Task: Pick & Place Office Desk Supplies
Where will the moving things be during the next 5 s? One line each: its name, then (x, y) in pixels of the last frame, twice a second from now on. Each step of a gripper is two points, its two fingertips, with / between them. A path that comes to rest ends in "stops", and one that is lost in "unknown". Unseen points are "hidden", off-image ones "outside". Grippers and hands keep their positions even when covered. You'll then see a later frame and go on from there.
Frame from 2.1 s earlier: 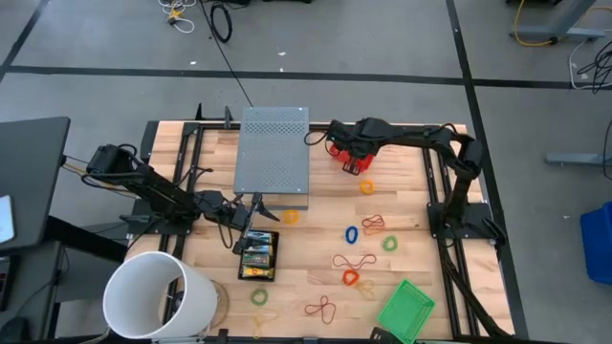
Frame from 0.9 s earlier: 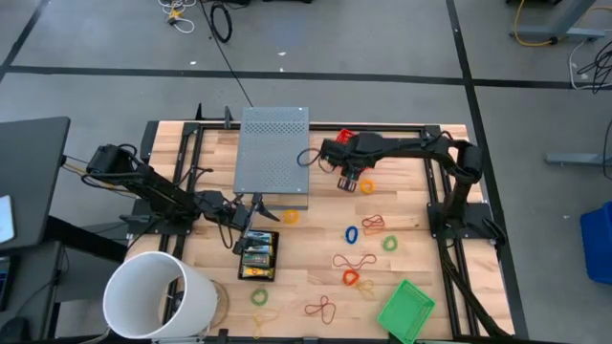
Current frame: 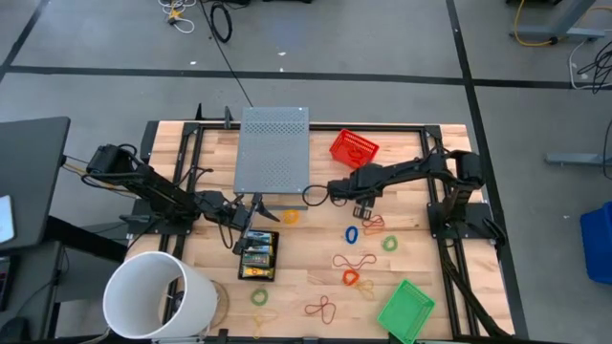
robot's right gripper: (368, 195)/(371, 186) (366, 195)/(367, 187) (364, 195)/(366, 187) (362, 193)/(363, 189) (358, 209)/(358, 209) (362, 201)/(363, 195) (364, 196)/(366, 186) (366, 200)/(367, 197) (350, 212)/(350, 212) (348, 177)/(348, 177) (359, 158)/(359, 158)

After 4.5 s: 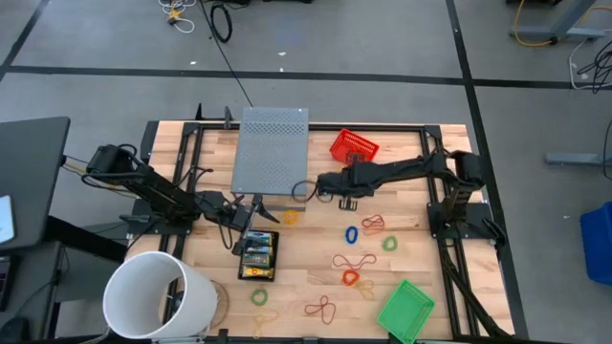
red plastic basket: (354, 150) (353, 150) (352, 150) (353, 156) (353, 165) stops
robot's right gripper: (348, 177)/(348, 177) (359, 158)/(359, 158) (360, 162)/(361, 157) (352, 176)/(354, 167) (347, 186)/(348, 176) (348, 225)/(350, 215) (349, 233)/(351, 224) (352, 230)/(352, 226) (346, 221)/(346, 221) (348, 190)/(348, 189) (358, 165)/(358, 165)

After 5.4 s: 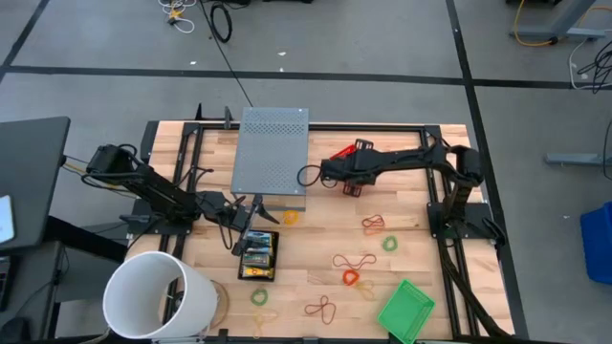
red plastic basket: (354, 167) (354, 167) (354, 167) (354, 167) (345, 187) (342, 197) stops
robot's right gripper: (357, 163)/(357, 163) (355, 170)/(355, 170) (354, 173)/(356, 169) (353, 174)/(356, 164) (346, 205)/(347, 193) (341, 216)/(342, 204) (341, 265)/(339, 253) (345, 277)/(343, 265) (349, 278)/(346, 267) (348, 276)/(347, 273) (342, 275)/(342, 275)

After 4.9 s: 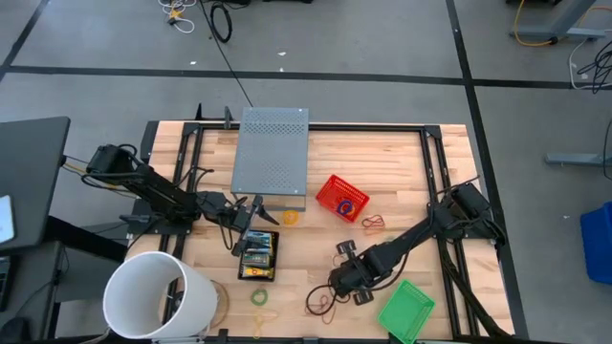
robot's right gripper: (345, 275)/(345, 274) (335, 244)/(335, 244) (349, 200)/(349, 200) (353, 199)/(353, 198) (352, 197)/(352, 190) (344, 189)/(347, 177) (364, 218)/(369, 206) (382, 247)/(387, 235) (382, 259)/(387, 248) (387, 257)/(391, 247) (385, 254)/(386, 251)

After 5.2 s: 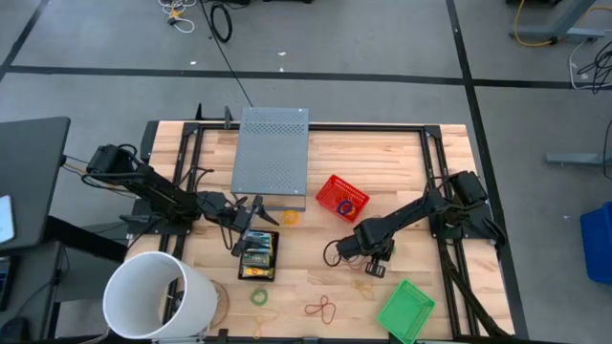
green hair tie: (389, 244) hidden hidden hidden hidden hidden hidden (330, 200) hidden hidden hidden
gray perforated metal stand: (271, 157) (271, 157) (271, 157) (271, 157) (271, 157) (271, 157) (271, 157) (270, 157) (264, 155) (257, 156) (254, 157)
robot's right gripper: (386, 254)/(386, 254) (379, 248)/(379, 247) (366, 221)/(366, 221) (346, 196)/(346, 196) (336, 197)/(336, 197) (334, 202)/(336, 196) (332, 206)/(333, 196) (308, 239)/(306, 228) (303, 232)/(300, 222) (299, 223)/(295, 214) (298, 222)/(294, 213)

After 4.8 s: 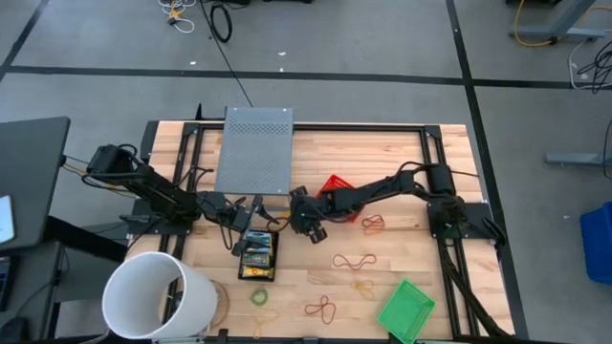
yellow hair tie: (290, 217) (290, 217) (296, 217) hidden hidden (319, 210) hidden hidden hidden (340, 194) hidden
robot's right gripper: (297, 222)/(293, 212) (298, 225)/(293, 216) (310, 236)/(308, 232) (320, 241)/(319, 240) (319, 238)/(319, 238) (320, 218)/(320, 218) (341, 196)/(341, 196) (341, 193)/(341, 193) (339, 198)/(339, 193) (291, 202)/(290, 189) (277, 227)/(269, 213)

